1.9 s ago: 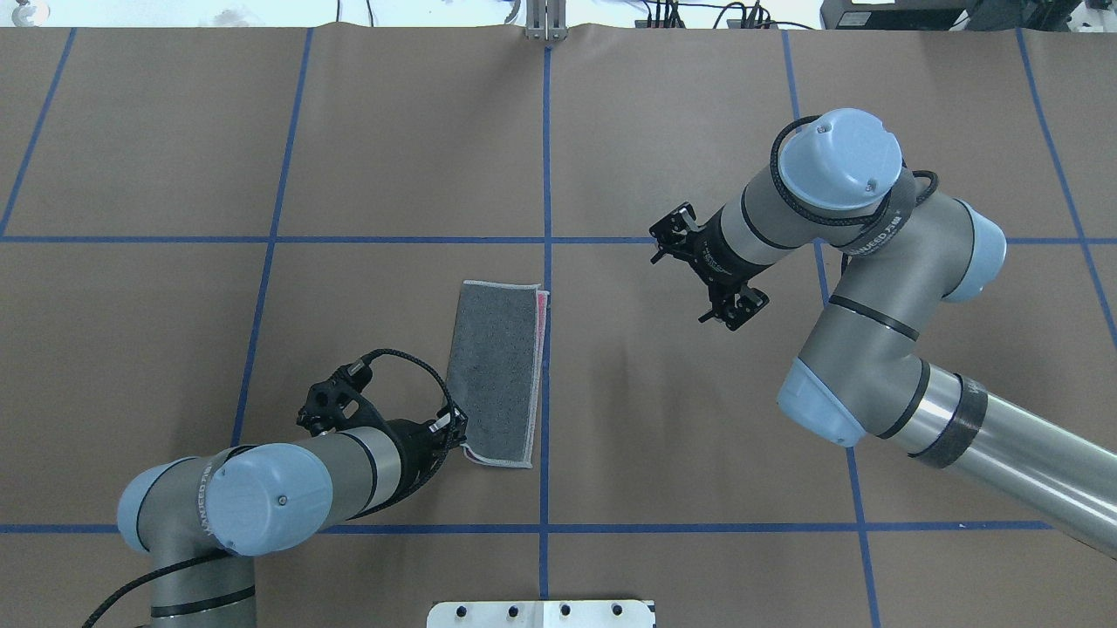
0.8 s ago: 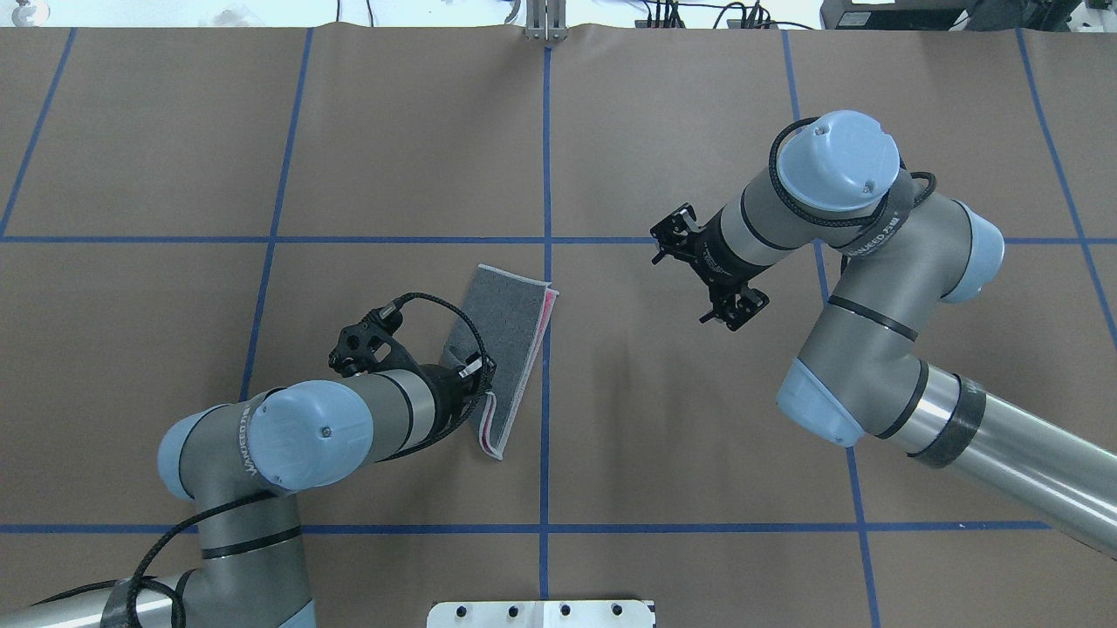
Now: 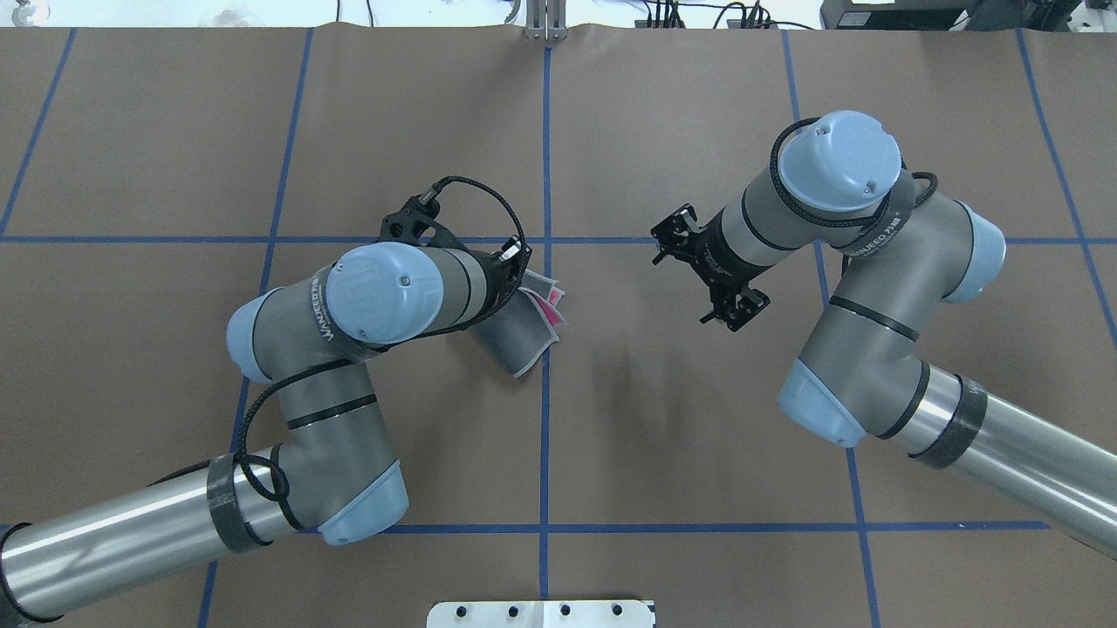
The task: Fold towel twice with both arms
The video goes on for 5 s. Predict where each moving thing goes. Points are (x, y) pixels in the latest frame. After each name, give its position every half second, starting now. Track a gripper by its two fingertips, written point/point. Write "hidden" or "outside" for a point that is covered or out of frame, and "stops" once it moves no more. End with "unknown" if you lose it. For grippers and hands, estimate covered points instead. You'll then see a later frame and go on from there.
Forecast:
grey towel with pink underside: (513, 314) (514, 295) stops
robot's left gripper: (512, 281)/(513, 280) (516, 245)/(517, 244) (503, 236)/(504, 236) (502, 235)/(503, 234) (497, 234)/(504, 226) (488, 249)/(526, 204) (486, 278)/(526, 232) (486, 282)/(527, 236) (449, 268)/(490, 218) (402, 263)/(443, 210) (378, 264)/(419, 210)
robot's right gripper: (661, 263)/(704, 316) (660, 263)/(704, 316) (661, 264)/(705, 317) (661, 266)/(705, 318) (660, 266)/(704, 319) (660, 267)/(704, 319) (660, 264)/(704, 317) (660, 263)/(703, 316) (605, 274)/(650, 325) (558, 295)/(610, 328) (546, 317)/(594, 327)

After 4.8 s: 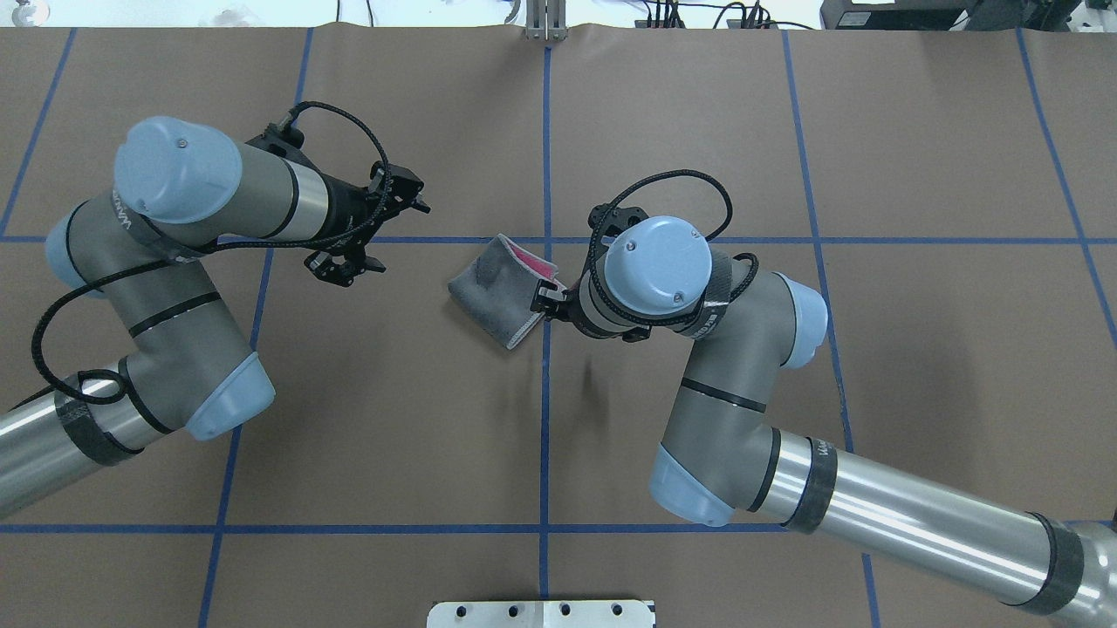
robot's right gripper: (551, 314)/(601, 330) (525, 307)/(565, 313) (524, 291)/(557, 298) (535, 279)/(565, 285) (539, 282)/(566, 287) (550, 284)/(554, 285) (550, 284)/(550, 284) (543, 279)/(544, 279) (550, 255)/(550, 255) (559, 255)/(559, 255) (564, 263)/(564, 263)

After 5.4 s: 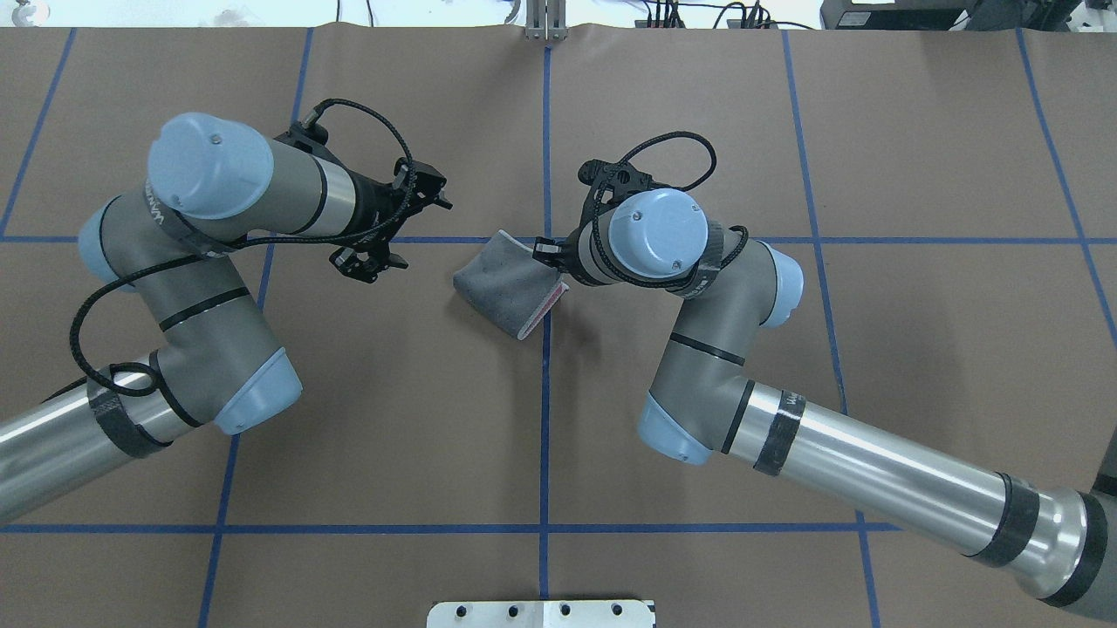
robot's left gripper: (408, 258)/(448, 204) (446, 246)/(484, 193) (456, 250)/(492, 198) (460, 266)/(495, 217) (460, 275)/(496, 228) (459, 277)/(494, 231) (460, 278)/(496, 231) (467, 273)/(503, 225) (483, 277)/(516, 226) (489, 301)/(522, 251) (504, 302)/(537, 251)
robot's right gripper: (565, 266)/(565, 266) (564, 266)/(564, 266) (563, 266)/(564, 266) (564, 266)/(564, 266) (565, 266)/(565, 267) (566, 267)/(566, 267) (559, 266)/(575, 270) (565, 256)/(621, 270) (621, 245)/(679, 258) (673, 239)/(730, 251) (681, 234)/(738, 246)

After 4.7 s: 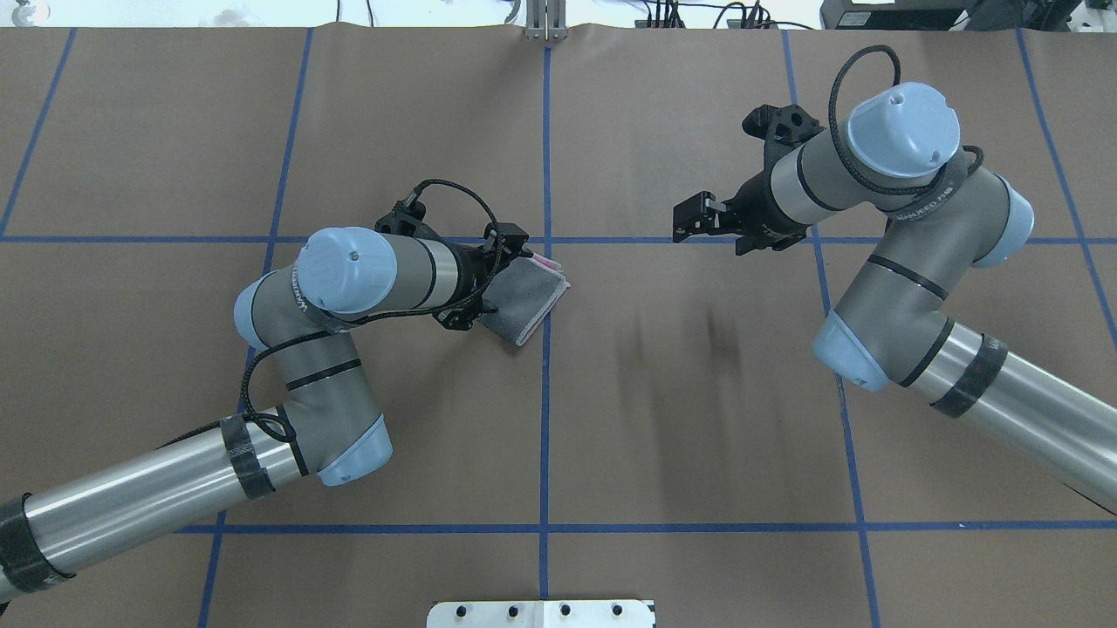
robot's left gripper: (493, 304)/(526, 254) (506, 302)/(540, 251) (510, 311)/(544, 261) (513, 310)/(548, 259) (405, 277)/(448, 223) (174, 262)/(244, 246) outside/(51, 293) outside outside outside outside
robot's right gripper: (677, 237)/(735, 249) (682, 234)/(739, 247) (686, 235)/(744, 248) (694, 229)/(751, 243) (757, 208)/(814, 226) (888, 207)/(948, 216) (1038, 234)/(1101, 227) outside outside outside outside

